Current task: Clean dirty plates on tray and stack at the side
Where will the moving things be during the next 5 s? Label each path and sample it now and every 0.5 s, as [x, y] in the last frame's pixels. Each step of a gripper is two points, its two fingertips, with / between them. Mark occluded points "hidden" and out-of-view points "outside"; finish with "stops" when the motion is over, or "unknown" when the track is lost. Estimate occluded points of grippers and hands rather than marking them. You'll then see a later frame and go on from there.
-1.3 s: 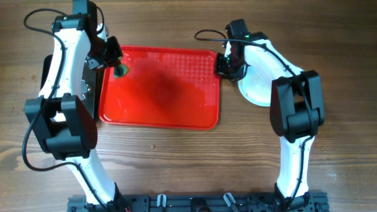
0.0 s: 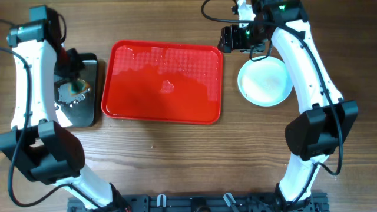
green and yellow sponge: [78, 87] [73, 104] stops
robot's left gripper: [73, 80]/[76, 79] [46, 83]/[77, 64] [42, 80]/[74, 60] [42, 80]/[74, 60] [42, 81]/[74, 60] [42, 81]/[74, 60] [42, 81]/[73, 60] [76, 96]/[107, 86] [92, 112]/[120, 108] stops
robot's right gripper: [219, 47]/[239, 47] [228, 47]/[250, 45] [254, 83]/[288, 82] [288, 56]/[332, 50] [268, 104]/[302, 97] [262, 111]/[293, 105] stops

